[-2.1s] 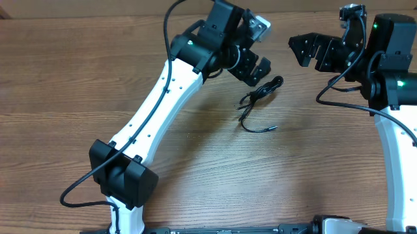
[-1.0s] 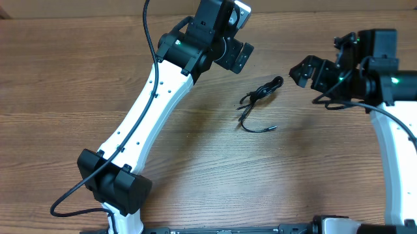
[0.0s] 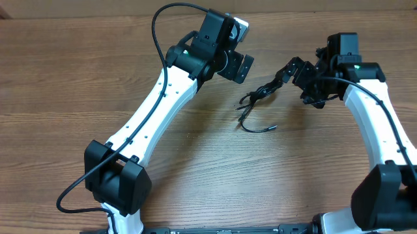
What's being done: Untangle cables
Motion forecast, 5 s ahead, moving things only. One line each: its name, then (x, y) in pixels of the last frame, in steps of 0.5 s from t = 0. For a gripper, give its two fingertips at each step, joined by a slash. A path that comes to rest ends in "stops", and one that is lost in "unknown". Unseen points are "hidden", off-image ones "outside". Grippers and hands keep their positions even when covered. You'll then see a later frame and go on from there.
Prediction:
black cable bundle: (259, 99) (259, 99) (259, 99) (259, 97) (261, 93) (269, 85) (281, 71) (283, 56) (283, 49) stops
robot's left gripper: (218, 51)/(247, 65) (218, 51)/(247, 65) (218, 51)/(247, 65) (218, 51)/(247, 65) (226, 49)/(256, 65) (240, 54)/(269, 71) (238, 50)/(267, 67) (235, 49)/(264, 64) (235, 49)/(264, 64) (252, 47)/(279, 64) (266, 54)/(273, 58)
robot's right gripper: (278, 76)/(301, 94) (273, 81)/(290, 95) (269, 82)/(279, 92) (272, 88)/(272, 89) (272, 86)/(273, 86) (282, 72)/(282, 72) (295, 61)/(295, 61) (301, 37)/(301, 37) (314, 32)/(314, 32) (302, 34)/(302, 34) (300, 34)/(300, 34)

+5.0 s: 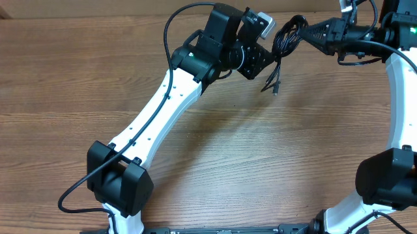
black cable bundle: (283, 47) (282, 49) (277, 53) (276, 56) (268, 55) (259, 54) (266, 50) (261, 53) (252, 51) (244, 50) (240, 48)
robot's left gripper: (266, 54)/(273, 58) (262, 50)/(278, 61) (271, 56)/(271, 56) (265, 62)/(266, 63) (256, 56)/(258, 58) (255, 52)/(255, 52) (268, 48)/(268, 48) (251, 42)/(251, 42) (236, 41)/(236, 41) (236, 40)/(236, 40) (234, 37)/(235, 37)
robot's right gripper: (300, 34)/(300, 34) (298, 35)/(298, 35) (292, 36)/(292, 36) (293, 31)/(293, 31) (306, 29)/(306, 29) (304, 22)/(313, 40) (295, 46)/(316, 61) (293, 47)/(315, 60) (284, 39)/(293, 49) (279, 34)/(278, 45) (257, 26)/(258, 38)

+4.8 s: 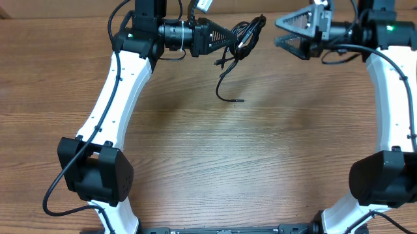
black cable bundle: (240, 48) (239, 48) (241, 48) (242, 46) (212, 42) (214, 43) (216, 46) (219, 49) (223, 49) (226, 49) (229, 46)
robot's left gripper: (235, 37)/(235, 37) (234, 37)/(235, 37) (239, 39)/(239, 39) (237, 38)/(237, 39) (208, 28)/(208, 28) (209, 29)/(209, 29) (210, 34)/(210, 34) (210, 35)/(210, 35) (210, 34)/(210, 34) (222, 37)/(222, 37) (227, 32)/(227, 32)
robot's right gripper: (275, 26)/(274, 40) (256, 27)/(259, 37) (248, 30)/(250, 36) (249, 32)/(250, 33) (268, 33)/(269, 34) (264, 25)/(273, 42) (257, 27)/(269, 43) (256, 29)/(265, 44) (254, 30)/(261, 46) (237, 37)/(246, 52) (240, 39)/(248, 50)

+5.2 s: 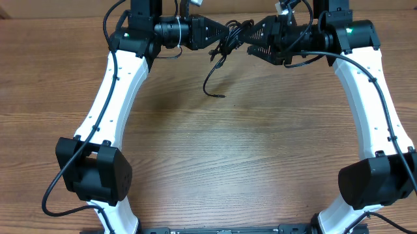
black cable bundle: (230, 43) (232, 39) (229, 35) (229, 32) (232, 28) (228, 39) (225, 51) (235, 46) (237, 39) (230, 35) (233, 34)
robot's left gripper: (227, 30)/(227, 30) (227, 30)/(227, 30) (225, 23)/(225, 23) (219, 18)/(219, 18) (229, 16)/(229, 16) (228, 15)/(230, 14) (219, 17)/(240, 12) (209, 21)/(230, 15) (194, 43)/(215, 36) (199, 45)/(217, 39) (217, 39)/(231, 36)
robot's right gripper: (241, 40)/(248, 50) (242, 42)/(247, 48) (237, 42)/(244, 51) (229, 46)/(237, 54) (225, 47)/(232, 54) (228, 51)/(228, 51) (228, 51)/(228, 51) (235, 47)/(235, 47) (240, 35)/(240, 35) (236, 32)/(236, 32) (236, 32)/(236, 32)

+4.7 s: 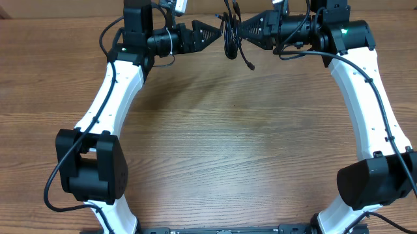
black cable bundle: (232, 35) (235, 34) (232, 24) (233, 23) (236, 25) (245, 37) (241, 40) (238, 43) (228, 36) (226, 34) (223, 36)
robot's left gripper: (205, 37)/(220, 33) (220, 45)/(235, 42) (227, 43)/(229, 42) (229, 40)/(229, 40) (214, 36)/(214, 36) (200, 33)/(201, 33) (197, 34)/(205, 31) (198, 28)/(207, 26) (208, 38)/(220, 34) (208, 40)/(221, 37) (209, 33)/(222, 31)
robot's right gripper: (236, 32)/(236, 32) (236, 32)/(236, 32) (236, 32)/(236, 32) (236, 32)/(236, 32) (241, 32)/(241, 32) (247, 32)/(247, 32) (242, 35)/(242, 35) (240, 38)/(240, 38) (236, 33)/(236, 34) (236, 29)/(236, 29) (232, 32)/(232, 32)

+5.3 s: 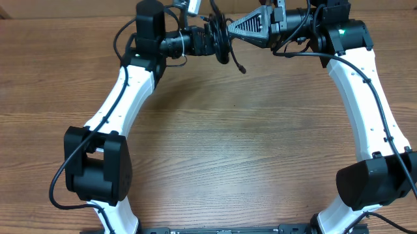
black cable bundle: (221, 36) (220, 35) (218, 35) (209, 30) (201, 23) (198, 20) (198, 18) (207, 21) (210, 24) (222, 29) (223, 29)
robot's left gripper: (221, 36)/(234, 35) (229, 34)/(229, 34) (225, 33)/(226, 33) (217, 33)/(217, 33) (208, 25)/(208, 24) (207, 22)/(207, 21) (206, 23)/(207, 22) (216, 25)/(216, 25) (220, 31)/(220, 31) (232, 33)/(232, 33) (233, 34)/(234, 34)
robot's right gripper: (230, 33)/(230, 33) (227, 34)/(227, 34) (235, 23)/(233, 36) (247, 16)/(247, 32) (256, 30)/(269, 49) (264, 46)/(286, 64) (247, 50)/(261, 62) (233, 32)/(236, 39) (229, 20)/(231, 28) (216, 28)/(221, 26) (219, 21)/(229, 11)

